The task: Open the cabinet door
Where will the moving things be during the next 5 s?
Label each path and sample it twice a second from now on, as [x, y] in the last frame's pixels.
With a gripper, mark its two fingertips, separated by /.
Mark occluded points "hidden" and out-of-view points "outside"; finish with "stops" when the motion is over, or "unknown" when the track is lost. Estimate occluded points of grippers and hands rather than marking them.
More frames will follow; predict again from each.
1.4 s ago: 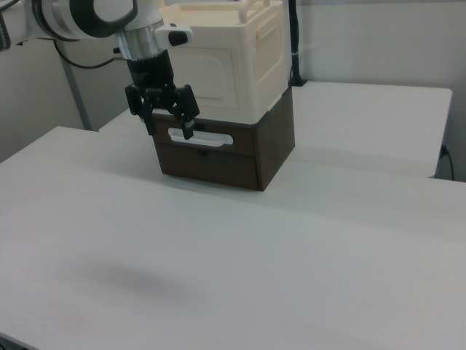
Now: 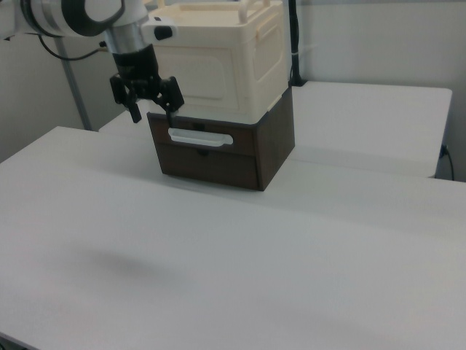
cream cabinet door with orange handle: [191, 77] [191, 77] [191, 77] [191, 77] [191, 77] [191, 77] [191, 77] [191, 77] [188, 81] [185, 84] [184, 89]
gripper: [173, 125]/[140, 121] [165, 100]/[136, 96] [167, 82]/[140, 80] [174, 82]/[149, 81] [164, 77]/[140, 75] [157, 72]/[138, 72] [156, 70]/[142, 69] [155, 73]/[149, 73] [149, 78]/[145, 77] [150, 98]/[133, 94] [136, 73]/[112, 70]

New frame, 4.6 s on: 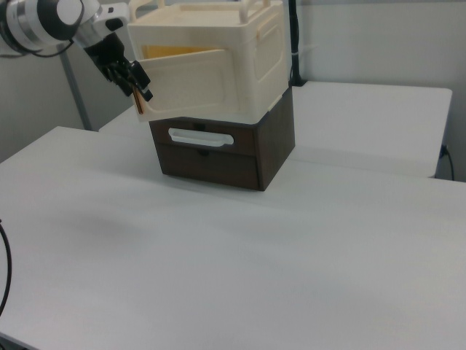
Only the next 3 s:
cream cabinet door with orange handle: [184, 85] [184, 89] [185, 94] [195, 99] [205, 103] [211, 104] [217, 105]
gripper: [150, 98]/[132, 94] [133, 68]/[108, 64] [124, 60]/[98, 56] [133, 83]/[108, 79] [156, 103]/[130, 100] [159, 125]/[133, 122] [169, 142]/[139, 137]

